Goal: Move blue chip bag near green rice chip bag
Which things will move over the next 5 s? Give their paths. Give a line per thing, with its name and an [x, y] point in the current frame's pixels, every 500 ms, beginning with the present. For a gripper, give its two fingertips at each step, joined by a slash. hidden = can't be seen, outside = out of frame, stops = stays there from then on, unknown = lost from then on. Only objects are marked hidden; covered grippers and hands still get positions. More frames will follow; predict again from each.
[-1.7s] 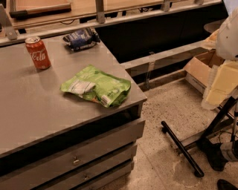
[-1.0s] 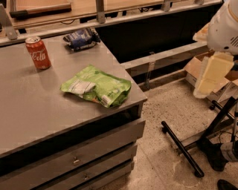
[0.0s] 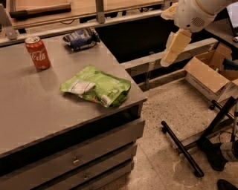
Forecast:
blue chip bag: [81, 39] [81, 39] [81, 39] [81, 39] [81, 39] [81, 39] [81, 39] [81, 39] [81, 39] [81, 39] [77, 39]
robot gripper with yellow fingers: [164, 64]/[163, 15] [148, 56]/[151, 10] [132, 49]/[139, 5] [118, 44]/[129, 2] [109, 43]/[122, 5] [100, 43]/[115, 9] [92, 43]/[108, 12] [85, 47]/[102, 18] [83, 51]/[100, 26] [83, 50]/[98, 30] [83, 47]/[92, 35]

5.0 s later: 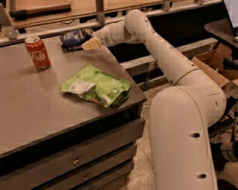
blue chip bag: [77, 39] [75, 40] [71, 40] [66, 40] [73, 38] [77, 41] [77, 48] [73, 56] [71, 59] [70, 61] [70, 63]
robot gripper with yellow fingers: [83, 47]/[92, 35] [86, 43]/[90, 38] [82, 40]/[84, 36] [76, 31]/[77, 27] [75, 17]/[76, 13] [81, 18]/[82, 15] [82, 26]/[83, 22] [80, 36]/[81, 31] [78, 40]/[80, 36] [79, 43]/[80, 39] [78, 45]/[80, 39]

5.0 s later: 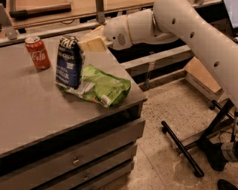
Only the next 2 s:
blue chip bag: [70, 63] [75, 65] [77, 66] stops
robot gripper with yellow fingers: [78, 45]/[80, 39] [78, 57]/[87, 31] [82, 62]/[93, 28] [88, 61]/[98, 26] [91, 57]/[105, 21]

